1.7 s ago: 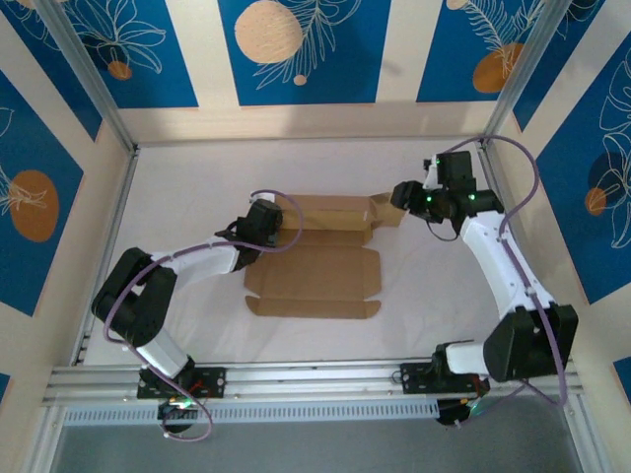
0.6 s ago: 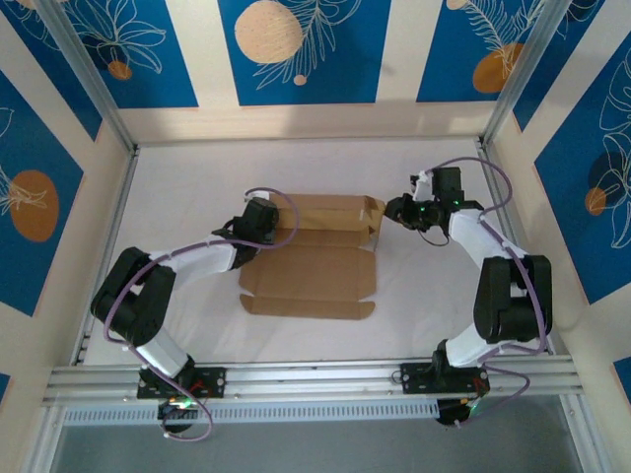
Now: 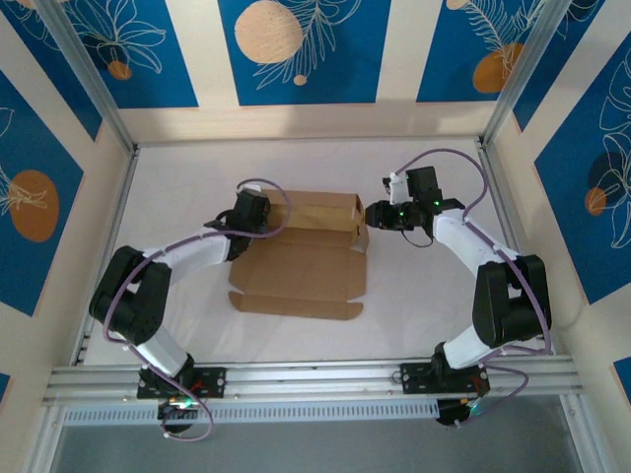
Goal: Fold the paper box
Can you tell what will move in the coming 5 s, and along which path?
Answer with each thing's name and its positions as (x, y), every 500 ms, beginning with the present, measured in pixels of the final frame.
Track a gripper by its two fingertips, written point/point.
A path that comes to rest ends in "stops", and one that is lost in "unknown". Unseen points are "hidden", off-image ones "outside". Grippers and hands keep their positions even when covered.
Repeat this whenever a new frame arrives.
brown cardboard box: (302, 252) (298, 251) (294, 250) (290, 249) (303, 237) (301, 239) (297, 242) (291, 248) (292, 247) (299, 241) (303, 238)
robot's left gripper: (251, 217)/(253, 217) (250, 206)/(252, 206) (248, 203)/(249, 203) (248, 202)/(249, 202) (251, 201)/(253, 201) stops
robot's right gripper: (364, 218)/(372, 218) (355, 214)/(364, 212) (348, 225)/(357, 217) (357, 238)/(368, 227) (363, 236)/(374, 226) (401, 197)/(411, 193) (375, 215)/(386, 209) (347, 226)/(357, 215) (344, 238)/(354, 224) (346, 241)/(359, 226) (346, 225)/(355, 214)

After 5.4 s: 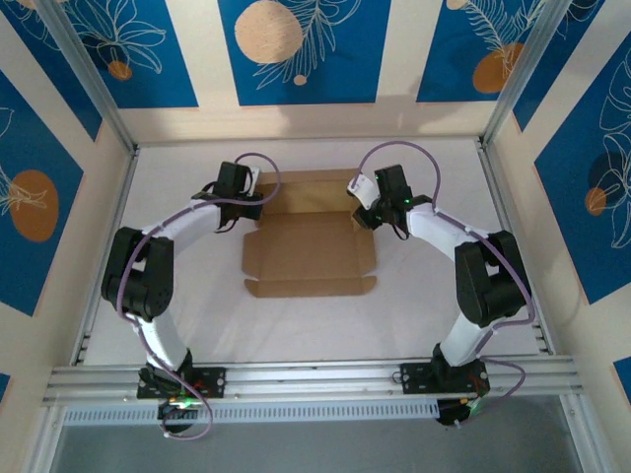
brown cardboard box: (310, 234) (313, 236) (310, 238) (307, 240) (304, 242) (300, 245) (296, 248) (294, 250) (295, 249) (297, 247) (304, 242)
robot's right gripper: (358, 214)/(367, 205) (363, 208)/(375, 197) (370, 212)/(382, 202) (366, 222)/(378, 211) (405, 206)/(420, 199) (368, 219)/(379, 209) (354, 226)/(364, 214) (349, 236)/(358, 221) (347, 238)/(357, 223) (346, 230)/(360, 215) (349, 216)/(360, 207)

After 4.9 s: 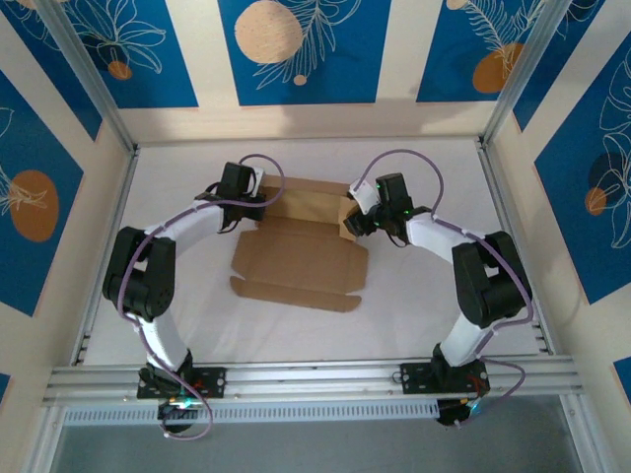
brown cardboard box: (303, 243) (309, 238) (315, 234) (316, 233) (313, 243) (307, 258) (306, 260) (305, 261) (304, 264) stops
robot's left gripper: (258, 203)/(259, 203) (258, 203)/(259, 203) (261, 204)/(263, 204) (261, 204)/(263, 204) (263, 211)/(264, 211) (254, 220)/(256, 220) (244, 219)/(246, 219) (246, 223)/(248, 223) (249, 228)/(251, 228) (250, 234)/(251, 234) (244, 232)/(260, 233)
robot's right gripper: (347, 221)/(360, 209) (357, 202)/(361, 199) (360, 190)/(362, 189) (361, 187)/(364, 187) (353, 203)/(368, 202) (339, 224)/(369, 220) (334, 238)/(360, 231) (360, 208)/(379, 210) (355, 206)/(371, 215) (354, 216)/(365, 221) (355, 214)/(363, 218)

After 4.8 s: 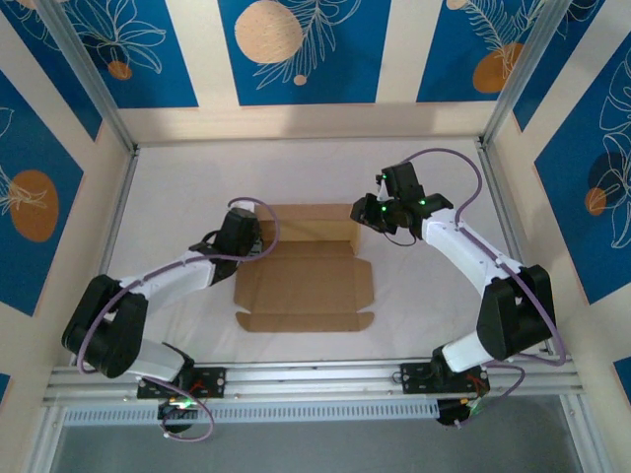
robot's left gripper: (247, 233)/(256, 234) (245, 221)/(261, 222) (238, 214)/(248, 212) (247, 211)/(250, 210) (251, 213)/(254, 211) (245, 220)/(252, 214) (247, 218)/(257, 210) (252, 217)/(256, 210) (251, 221)/(255, 213) stops
robot's right gripper: (354, 215)/(363, 219) (355, 214)/(363, 217) (354, 214)/(362, 218) (354, 215)/(361, 218) (348, 216)/(367, 229) (347, 219)/(368, 233) (346, 217)/(368, 233) (343, 210)/(360, 229) (345, 208)/(362, 226) (362, 209)/(388, 215) (355, 240)/(375, 230)

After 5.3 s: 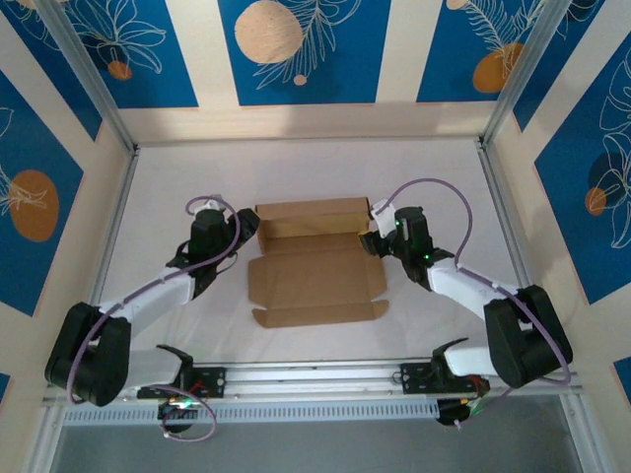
brown cardboard box: (315, 263) (317, 262) (319, 259) (323, 257) (327, 256) (323, 243) (317, 238) (326, 249) (343, 262) (354, 266) (358, 263)
robot's left gripper: (250, 220)/(256, 215) (253, 218)/(258, 212) (256, 217)/(261, 211) (257, 217)/(261, 211) (260, 218)/(264, 213) (268, 223)/(272, 218) (265, 225)/(272, 218) (218, 205)/(231, 193) (273, 228)/(280, 221) (289, 227)/(294, 221) (298, 228)/(302, 221)
robot's right gripper: (364, 233)/(383, 222) (357, 222)/(373, 208) (353, 212)/(367, 200) (361, 220)/(374, 209) (367, 209)/(369, 207) (367, 200)/(370, 199) (366, 195)/(368, 194) (373, 209)/(375, 208) (368, 212)/(370, 210) (365, 206)/(367, 204) (366, 200)/(369, 199)

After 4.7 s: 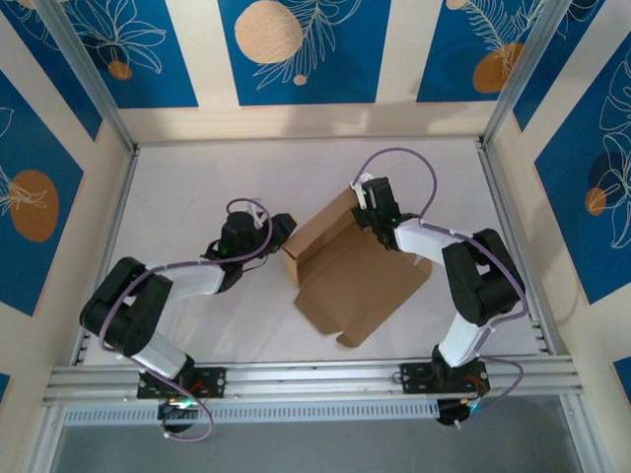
brown cardboard box: (356, 265) (355, 266) (338, 282) (321, 274) (313, 268) (310, 268) (314, 267) (321, 266) (321, 264) (315, 263) (308, 272)
robot's left gripper: (294, 227)/(298, 221) (299, 228)/(302, 221) (304, 237)/(308, 231) (290, 206)/(296, 200) (294, 201)/(299, 196) (297, 193)/(301, 189) (308, 205)/(312, 201) (310, 207)/(313, 204) (310, 206)/(313, 202) (307, 201)/(308, 199) (297, 198)/(301, 194)
robot's right gripper: (367, 203)/(369, 202) (364, 201)/(367, 200) (332, 225)/(338, 221) (337, 213)/(341, 211) (326, 221)/(337, 213) (330, 217)/(335, 214) (325, 212)/(330, 209) (326, 211)/(336, 202) (319, 208)/(325, 202) (316, 203)/(317, 201) (317, 221)/(336, 207)

